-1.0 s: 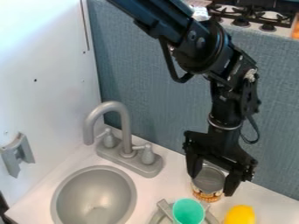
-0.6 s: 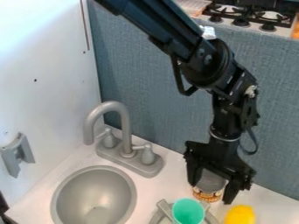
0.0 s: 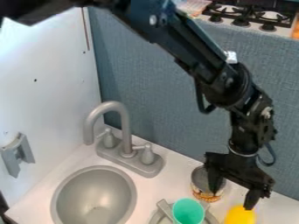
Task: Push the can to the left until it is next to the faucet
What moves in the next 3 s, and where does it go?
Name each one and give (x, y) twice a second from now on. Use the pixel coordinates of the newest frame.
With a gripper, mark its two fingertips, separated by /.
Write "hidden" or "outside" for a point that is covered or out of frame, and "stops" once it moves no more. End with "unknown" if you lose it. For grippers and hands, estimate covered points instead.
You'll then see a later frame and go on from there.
small tin can with orange label: (208, 184) (208, 184) (208, 184) (208, 184) (202, 180) (188, 173) (177, 168)
black robot gripper: (214, 193)/(248, 209) (226, 193)/(258, 209) (232, 199)/(262, 214) (234, 197)/(263, 210) (223, 190)/(251, 203) (204, 183)/(231, 196) (194, 177)/(221, 191)

